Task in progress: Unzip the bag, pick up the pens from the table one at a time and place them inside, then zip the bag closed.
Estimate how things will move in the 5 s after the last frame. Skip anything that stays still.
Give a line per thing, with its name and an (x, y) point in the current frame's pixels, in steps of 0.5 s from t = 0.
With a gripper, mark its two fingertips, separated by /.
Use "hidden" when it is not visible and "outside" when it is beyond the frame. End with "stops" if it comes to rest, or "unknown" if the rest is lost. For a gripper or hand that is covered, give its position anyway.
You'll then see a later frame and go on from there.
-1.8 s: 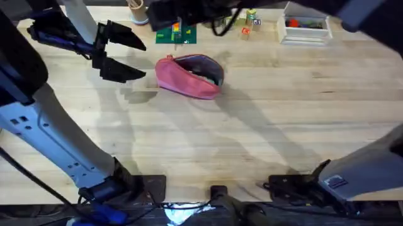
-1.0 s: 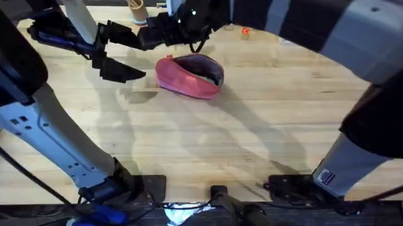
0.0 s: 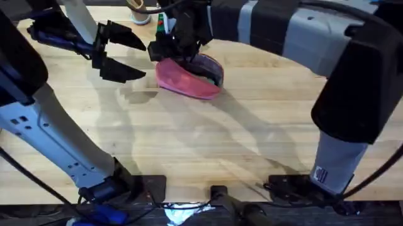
robot's left gripper: (146, 48)/(145, 70) (146, 48)/(145, 70) (145, 48)/(145, 70) (145, 50)/(145, 72) (157, 54)/(156, 74) (166, 54)/(165, 74) (165, 63)/(165, 63) stops
robot's right gripper: (161, 57)/(174, 55) (168, 56)/(169, 56) (169, 53)/(169, 53) (168, 48)/(169, 48) (169, 48)/(169, 48) (169, 48)/(169, 48) (169, 48)/(169, 48) (184, 55)/(184, 55) (210, 54)/(210, 54) (205, 37)/(205, 36) (189, 43)/(214, 28)

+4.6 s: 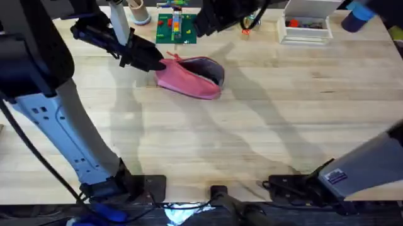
robot's right gripper: (200, 32)/(205, 30) (190, 46)/(213, 29) (192, 48)/(205, 19) (185, 46)/(197, 14) (179, 56)/(189, 27) (170, 64)/(178, 39) (168, 71)/(176, 49) (169, 70)/(175, 53) (172, 60)/(172, 60) (174, 59)/(174, 59) (194, 64)/(194, 64)

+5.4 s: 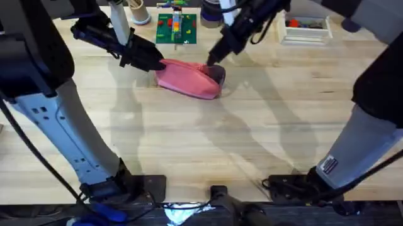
robot's left gripper: (166, 64)/(166, 64) (166, 64)/(166, 64) (166, 64)/(166, 64) (166, 64)/(166, 64) (166, 64)/(166, 64) (166, 56)/(165, 74) (151, 47)/(150, 63) (146, 40)/(146, 58) stops
robot's right gripper: (208, 62)/(208, 61) (224, 65)/(224, 65) (225, 51)/(232, 37) (231, 38)/(249, 21) (228, 25)/(255, 35) (223, 25)/(253, 38) (202, 55)/(231, 65) (187, 67)/(213, 81) (189, 63)/(215, 77) (191, 59)/(216, 73) (188, 61)/(213, 73)

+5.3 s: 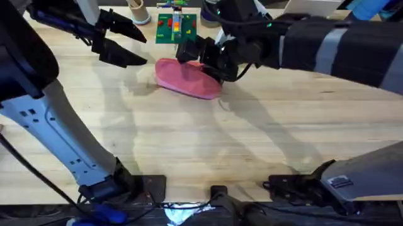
robot's left gripper: (146, 40)/(146, 58) (146, 40)/(146, 58) (146, 40)/(146, 58) (146, 40)/(146, 58) (146, 40)/(146, 58) (146, 40)/(146, 58) (146, 40)/(146, 58) (146, 40)/(146, 58) (147, 36)/(145, 60) (147, 36)/(145, 60) (156, 44)/(154, 65)
robot's right gripper: (183, 61)/(208, 73) (179, 55)/(202, 69) (174, 49)/(196, 65) (173, 52)/(195, 66) (171, 49)/(195, 61) (170, 47)/(195, 59) (162, 44)/(187, 54) (175, 81)/(205, 79) (177, 81)/(211, 81) (175, 77)/(211, 79) (175, 76)/(211, 79)

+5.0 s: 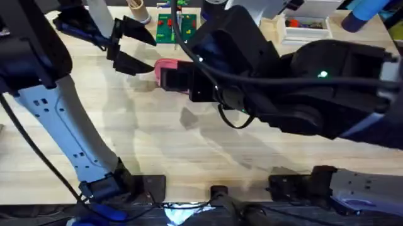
robot's left gripper: (156, 44)/(154, 65) (162, 45)/(159, 66) (162, 44)/(159, 66) (162, 44)/(159, 66) (162, 44)/(159, 66) (162, 44)/(159, 66) (162, 44)/(159, 66) (162, 44)/(159, 66) (162, 46)/(158, 68) (167, 50)/(163, 69) (167, 63)/(167, 63)
robot's right gripper: (175, 76)/(211, 79) (169, 77)/(202, 83) (169, 73)/(200, 80) (173, 68)/(200, 76) (180, 70)/(198, 76) (187, 70)/(195, 73) (193, 73)/(193, 73) (192, 71)/(192, 71) (190, 60)/(190, 60) stops

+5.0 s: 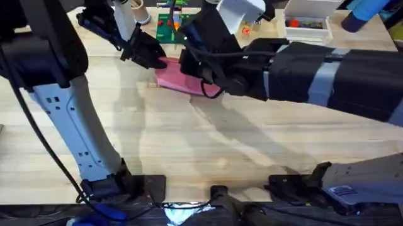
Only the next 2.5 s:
robot's right gripper: (191, 59)/(191, 59) (214, 62)/(214, 62) (236, 59)/(236, 59) (241, 73)/(241, 73) (240, 68)/(247, 71) (240, 60)/(270, 65)

